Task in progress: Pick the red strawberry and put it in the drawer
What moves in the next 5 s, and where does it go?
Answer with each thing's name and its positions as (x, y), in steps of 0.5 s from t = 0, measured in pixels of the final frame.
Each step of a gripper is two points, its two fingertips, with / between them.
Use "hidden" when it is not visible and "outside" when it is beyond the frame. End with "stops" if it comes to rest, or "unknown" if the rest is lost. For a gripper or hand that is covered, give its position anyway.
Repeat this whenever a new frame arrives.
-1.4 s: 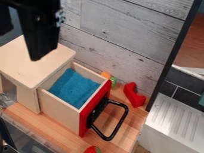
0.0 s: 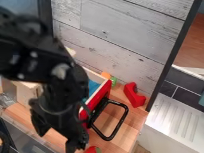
red toy strawberry: (92, 152) (92, 152) (92, 152) hidden hidden (92, 152) (89, 152) (85, 152) (82, 152) (74, 119) (66, 87)
black robot gripper: (41, 135)/(70, 152) (53, 141)/(82, 152) (65, 147)/(94, 152) (73, 151)/(100, 152) (77, 152)/(104, 152) (77, 149)/(104, 152) (76, 150)/(100, 152) (75, 151)/(94, 152) (73, 150)/(91, 152) (64, 118)/(84, 122) (55, 87)/(76, 91)

